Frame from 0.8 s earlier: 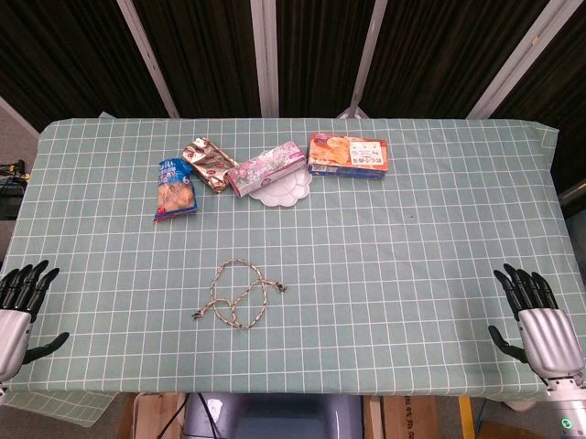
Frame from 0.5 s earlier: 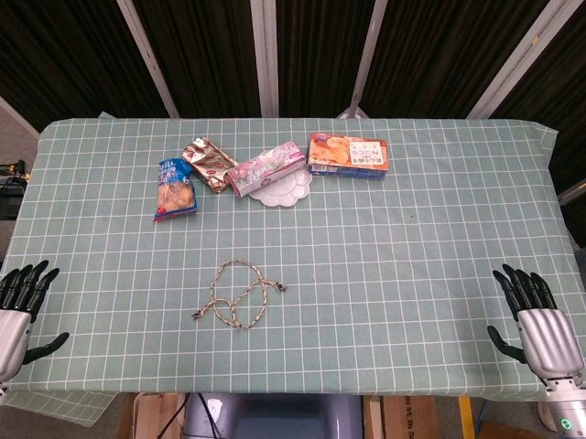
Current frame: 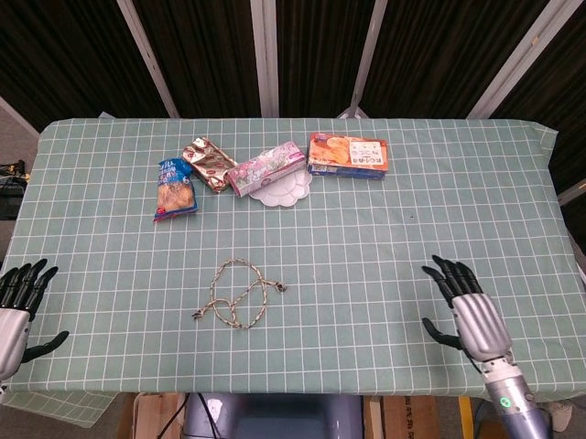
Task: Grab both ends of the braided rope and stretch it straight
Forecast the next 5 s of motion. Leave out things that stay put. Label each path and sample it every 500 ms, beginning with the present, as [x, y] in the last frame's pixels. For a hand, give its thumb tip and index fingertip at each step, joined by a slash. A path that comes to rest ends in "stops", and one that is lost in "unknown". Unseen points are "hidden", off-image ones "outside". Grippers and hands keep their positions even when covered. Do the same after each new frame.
beige braided rope: [239, 295] [239, 295] [239, 295] [239, 295] [239, 295] [239, 295] [244, 295] [251, 295] [253, 294] stops
left robot hand: [68, 332]/[58, 267] [69, 331]/[60, 266] [70, 331]/[61, 265] [70, 330]/[59, 265] [68, 329]/[57, 264] [67, 330]/[56, 265] [89, 334]/[88, 273] [140, 321]/[142, 292] [175, 316]/[178, 298] [195, 319]/[197, 305] [204, 318]/[205, 309]
right robot hand: [423, 318]/[422, 267] [342, 305]/[339, 278] [300, 298]/[297, 280] [284, 297]/[281, 281] [278, 294]/[277, 283] [275, 292]/[275, 285] [289, 282]/[290, 276] [308, 277]/[308, 272] [313, 278]/[314, 272] [317, 276]/[318, 271] [319, 276]/[319, 270]

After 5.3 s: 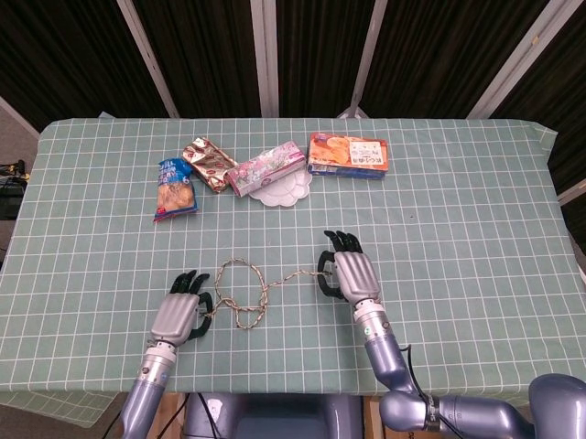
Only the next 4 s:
beige braided rope: [256, 294] [258, 293] [264, 279] [275, 265] [288, 267] [296, 273] stops
left robot hand: [210, 317]/[211, 311] [204, 313]/[205, 306] [173, 287]/[174, 281] [131, 279]/[131, 273] [127, 284]/[127, 277] [123, 285]/[123, 279] [124, 285]/[124, 279] [130, 287]/[130, 273] [113, 298]/[112, 251]
right robot hand: [320, 275]/[320, 270] [325, 274]/[325, 269] [357, 262]/[358, 257] [420, 253]/[421, 248] [446, 252]/[448, 247] [465, 257]/[467, 252] [473, 262]/[475, 257] [476, 269]/[481, 258] [478, 280]/[497, 248]

